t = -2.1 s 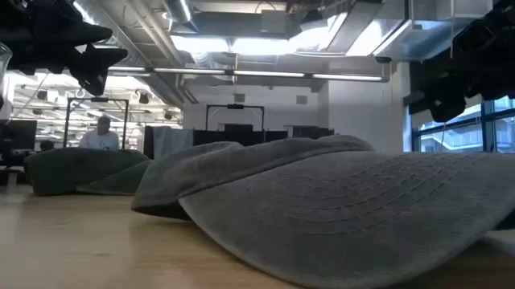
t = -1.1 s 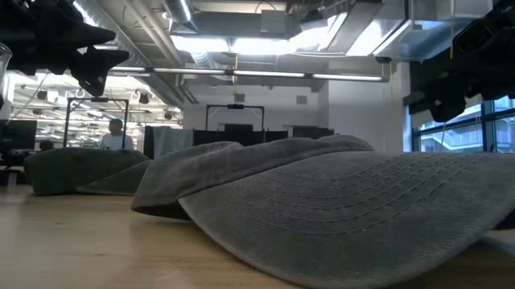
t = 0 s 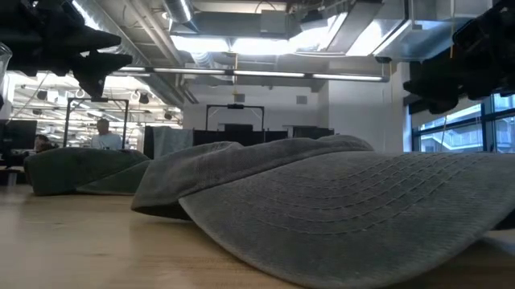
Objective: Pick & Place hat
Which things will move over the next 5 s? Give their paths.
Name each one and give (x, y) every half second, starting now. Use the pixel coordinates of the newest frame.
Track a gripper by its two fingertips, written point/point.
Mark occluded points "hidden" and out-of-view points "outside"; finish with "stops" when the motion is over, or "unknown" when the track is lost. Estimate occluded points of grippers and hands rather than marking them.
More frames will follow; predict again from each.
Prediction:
dark green baseball cap: hidden hidden hidden hidden hidden hidden hidden (340, 108) (318, 112) (301, 109) (297, 99)
robot's left gripper: (132, 59)/(121, 43) (135, 64)/(126, 47) (135, 64)/(126, 47) (135, 66)/(126, 49) (135, 66)/(126, 48) (135, 66)/(126, 48) (136, 65)/(127, 46) (154, 51)/(151, 34) (227, 72)/(233, 57) (248, 86)/(254, 69) (248, 88)/(254, 70)
robot's right gripper: (420, 76)/(404, 89) (415, 74)/(399, 92) (399, 83)/(396, 95) (430, 115)/(435, 120) (453, 151)/(463, 148) (463, 171)/(475, 164) (468, 173)/(469, 172) (371, 125)/(371, 125) (324, 104)/(324, 104) (326, 109)/(326, 109) (324, 99)/(324, 98)

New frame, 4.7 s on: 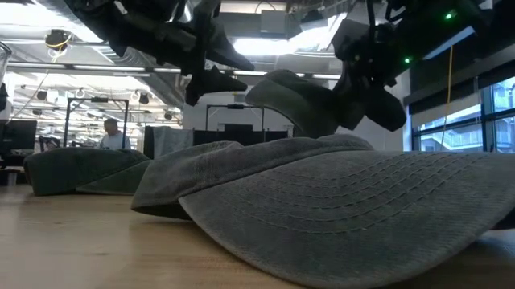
dark green baseball cap: (299, 105) (295, 95) (291, 85) (284, 74) (280, 67) (285, 62) (288, 57) (290, 55) (292, 55) (360, 60) (426, 38)
robot's left gripper: (248, 87)/(254, 70) (248, 87)/(255, 69) (258, 60)/(260, 43) (264, 51)/(264, 50) (263, 55)/(263, 54) (259, 54)/(259, 54) (258, 45)/(258, 44) (258, 47)/(258, 46) (261, 64)/(261, 62) (259, 74)/(258, 70) (254, 85)/(254, 83)
robot's right gripper: (327, 104)/(327, 104) (320, 93)/(319, 93) (308, 81)/(308, 81) (307, 82)/(307, 81) (313, 88)/(315, 79) (341, 39)/(340, 45) (326, 33)/(326, 41) (323, 29)/(323, 31) (330, 13)/(330, 14) outside/(363, 2) outside

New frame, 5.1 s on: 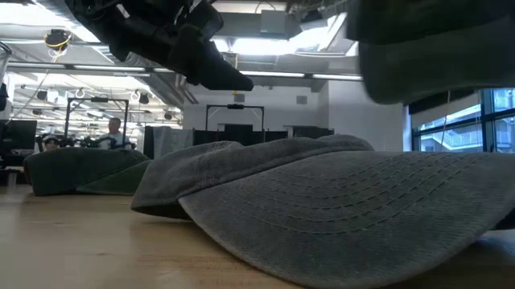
robot's left gripper: (253, 88)/(252, 85) (254, 87)/(253, 84) (260, 71)/(259, 69) (259, 72)/(260, 68) (260, 71)/(260, 67) (260, 70)/(261, 65) (260, 70)/(260, 66) (260, 72)/(260, 67) (253, 89)/(252, 86) (244, 106)/(244, 101) (219, 136)/(225, 130)
robot's right gripper: outside outside outside outside outside outside outside outside (414, 18)/(384, 46) (393, 42)/(361, 60) (368, 74)/(348, 82)

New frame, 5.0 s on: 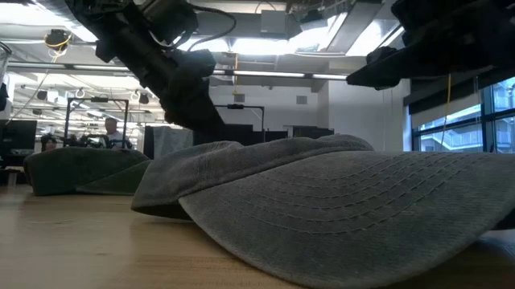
grey baseball cap: (332, 206) (332, 206) (332, 206) (332, 206) (315, 202) (294, 197) (250, 164) (167, 98) (67, 20) (16, 19) (4, 10)
robot's left gripper: (219, 136)/(225, 130) (228, 121)/(230, 103) (241, 93)/(241, 71) (281, 122)/(282, 98) (279, 194)/(281, 181) (263, 215)/(260, 222) (245, 139)/(244, 139) outside outside outside outside
robot's right gripper: (368, 74)/(348, 82) (360, 80)/(343, 86) (354, 84)/(340, 90) (355, 86)/(341, 91) (357, 91)/(343, 96) (357, 91)/(343, 96) (358, 92)/(343, 96) (361, 100)/(346, 103) (357, 111)/(348, 113) stops

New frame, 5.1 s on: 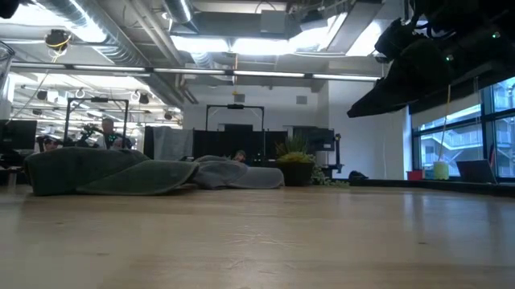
grey baseball cap: (3, 6) (12, 51) (10, 64) stops
dark green baseball cap: (108, 173) (108, 173) (108, 173) (108, 173) (108, 173) (108, 173) (108, 173) (107, 173) (105, 172) (128, 167) (199, 143)
clear plastic bin: (2, 120) (13, 124) stops
robot's left gripper: outside outside outside outside outside (131, 95)/(137, 88) (116, 121)/(131, 117) (101, 151)/(117, 154) (98, 173)/(107, 178) (133, 172)/(133, 173) (198, 115)/(198, 115)

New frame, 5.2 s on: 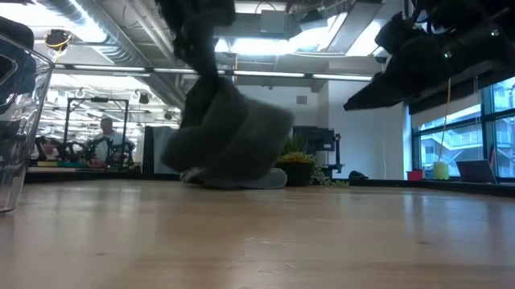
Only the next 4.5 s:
dark green baseball cap: (228, 133) (264, 98) (272, 108) (271, 108) (275, 104) (300, 95) (340, 65) (340, 70) (329, 77) (318, 77)
robot's left gripper: (218, 89)/(218, 89) (254, 54)/(254, 54) (277, 65)/(277, 65) (279, 67)/(279, 67) (278, 66)/(278, 66) (275, 39)/(276, 37) (271, 27)/(271, 22) (268, 51)/(267, 47) (258, 72)/(257, 59) (262, 68)/(261, 55)
robot's right gripper: (349, 102)/(344, 107) (330, 33)/(328, 44) (292, 31)/(292, 39) (280, 75)/(283, 76) (284, 79)/(284, 79) (311, 67)/(312, 67) (356, 17)/(356, 17) (348, 28)/(348, 28) (337, 40)/(337, 40) (325, 34)/(325, 34)

